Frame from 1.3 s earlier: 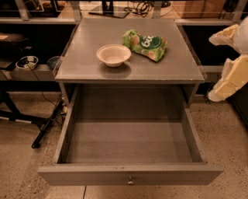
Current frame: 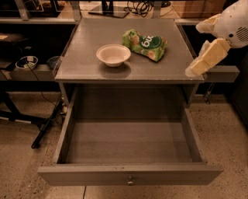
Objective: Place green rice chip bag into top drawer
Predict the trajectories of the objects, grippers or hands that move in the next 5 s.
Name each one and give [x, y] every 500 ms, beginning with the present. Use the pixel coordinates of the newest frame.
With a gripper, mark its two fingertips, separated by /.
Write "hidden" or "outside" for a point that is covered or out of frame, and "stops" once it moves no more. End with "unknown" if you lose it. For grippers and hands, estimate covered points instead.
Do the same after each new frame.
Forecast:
robot gripper: [188, 73]/[198, 28] [182, 70]/[199, 23] [176, 57]/[202, 10] [170, 43]/[202, 1] [169, 36]/[198, 0] [167, 33]/[193, 0] [162, 32]/[184, 0] [158, 35]/[177, 0] [155, 39]/[174, 3] [151, 41]/[170, 6] [145, 42]/[164, 9]

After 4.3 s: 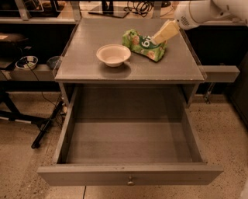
white paper bowl: [114, 55] [114, 55] [114, 55] [114, 55] [114, 55] [114, 55] [114, 55] [108, 58] [108, 58] [107, 59] [107, 59]
robot gripper: [153, 40]/[172, 5] [147, 41]/[166, 8] [144, 44]/[161, 11] [141, 47]/[158, 15] [139, 50]/[154, 18] [135, 51]/[151, 21] [132, 52]/[148, 23] [125, 51]/[140, 23] [126, 52]/[140, 25] [126, 51]/[138, 28] [128, 47]/[136, 32]

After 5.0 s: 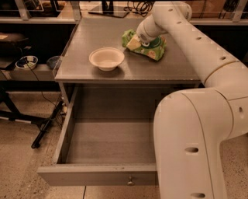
green rice chip bag: [145, 45] [145, 44] [145, 44] [142, 43] [139, 42] [143, 40] [146, 39] [149, 37] [151, 36] [156, 35] [168, 29]
robot gripper: [128, 47]/[136, 32] [129, 44]/[135, 34] [131, 42]/[134, 36] [129, 40]/[132, 34] [129, 37]/[132, 31] [134, 36]/[136, 28] [139, 36]/[141, 26] [141, 33]/[143, 24] [144, 31]/[146, 21] [149, 30]/[152, 19] [159, 22]/[161, 12]

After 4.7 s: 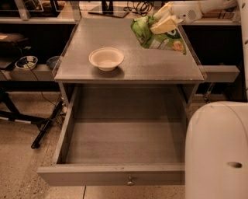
green rice chip bag: [158, 34] [173, 27] [187, 19] [186, 23] [188, 33] [184, 45] [181, 58] [177, 66] [170, 83] [164, 95] [160, 101]
robot gripper: [151, 29]/[153, 18] [163, 18]/[165, 9] [175, 7]/[177, 0] [174, 11]/[177, 3] [176, 22]/[180, 11] [172, 35]/[177, 25] [169, 49]/[174, 39] [166, 55]/[172, 46] [161, 72]/[167, 63] [156, 83]/[163, 75] [152, 90]/[159, 82]

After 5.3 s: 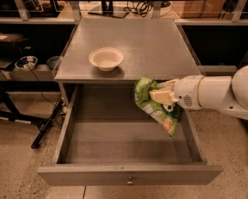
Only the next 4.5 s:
green rice chip bag: [158, 105] [155, 110] [154, 115] [153, 120] [152, 126] [152, 131] [152, 136] [152, 136] [152, 138] [152, 139]
robot gripper: [150, 93]/[157, 86] [148, 99]/[154, 91] [147, 105]/[154, 97] [147, 110]/[154, 103] [148, 115]/[154, 110] [147, 121]/[153, 115] [146, 127]/[152, 121] [146, 127]/[153, 121] [143, 130]/[155, 120] [139, 134]/[158, 119]

